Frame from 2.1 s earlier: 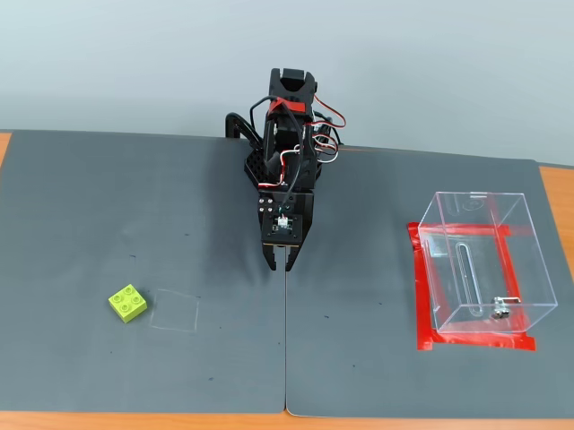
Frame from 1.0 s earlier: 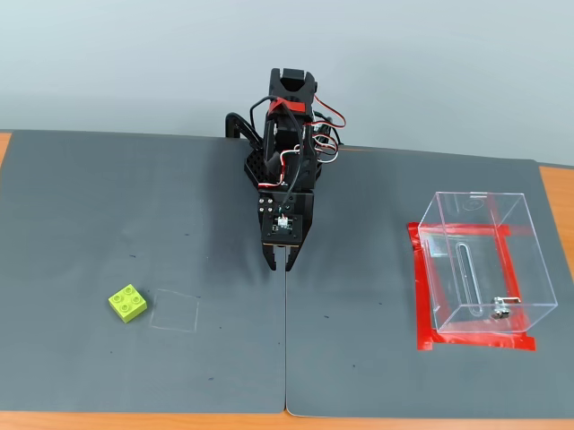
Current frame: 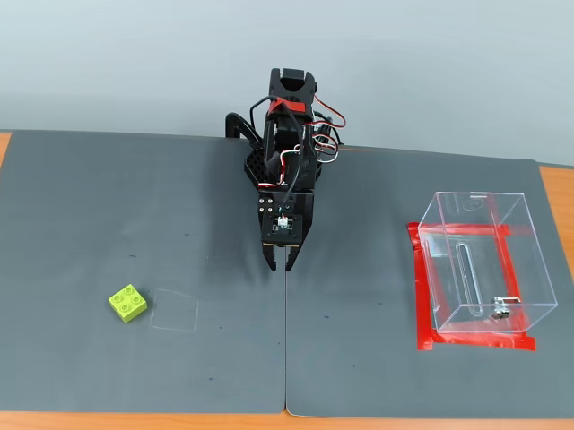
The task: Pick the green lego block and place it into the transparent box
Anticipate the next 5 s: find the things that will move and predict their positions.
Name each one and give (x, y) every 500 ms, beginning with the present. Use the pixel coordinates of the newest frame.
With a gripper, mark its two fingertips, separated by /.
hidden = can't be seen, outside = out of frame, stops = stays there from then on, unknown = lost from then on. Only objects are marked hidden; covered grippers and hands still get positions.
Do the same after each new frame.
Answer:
gripper: (281, 271)/(275, 270) (281, 271)/(275, 270) (281, 271)/(275, 270) (281, 271)/(275, 270) (281, 266)/(275, 266) (270, 262)/(263, 261) (207, 244)/(201, 241) (176, 235)/(170, 231) (175, 254)/(140, 233) (160, 278)/(124, 257) (142, 287)/(109, 264)

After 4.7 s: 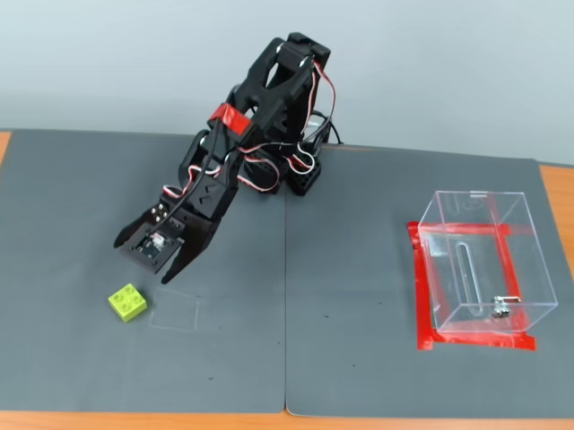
green lego block: (127, 303) (127, 303) (127, 303) (127, 303) (127, 304) (128, 306) (129, 308) (129, 310) (136, 314) (215, 315) (383, 287)
gripper: (156, 287)/(121, 265) (136, 295)/(102, 272) (126, 312)/(93, 289) (123, 320)/(90, 298) (128, 326)/(95, 305) (133, 324)/(100, 304) (133, 324)/(115, 313) (134, 324)/(119, 315) (136, 325)/(121, 317) (212, 335)/(192, 330) (405, 297)/(389, 303)

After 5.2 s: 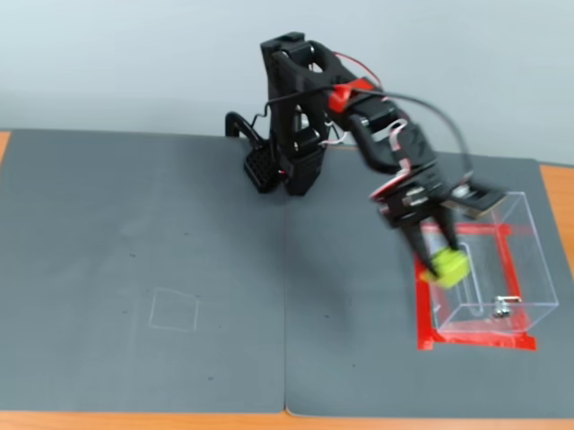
green lego block: (447, 267) (510, 214) (518, 225) (512, 226) (483, 283) stops
gripper: (459, 269)/(448, 278) (521, 214)/(518, 225) (529, 221)/(527, 233) (527, 219)/(526, 231) (519, 221)/(518, 236) (507, 246)/(503, 259) (417, 264)/(417, 264) (317, 263)/(316, 263) (292, 274)/(292, 274) (286, 270)/(285, 270) (285, 270)/(285, 270)

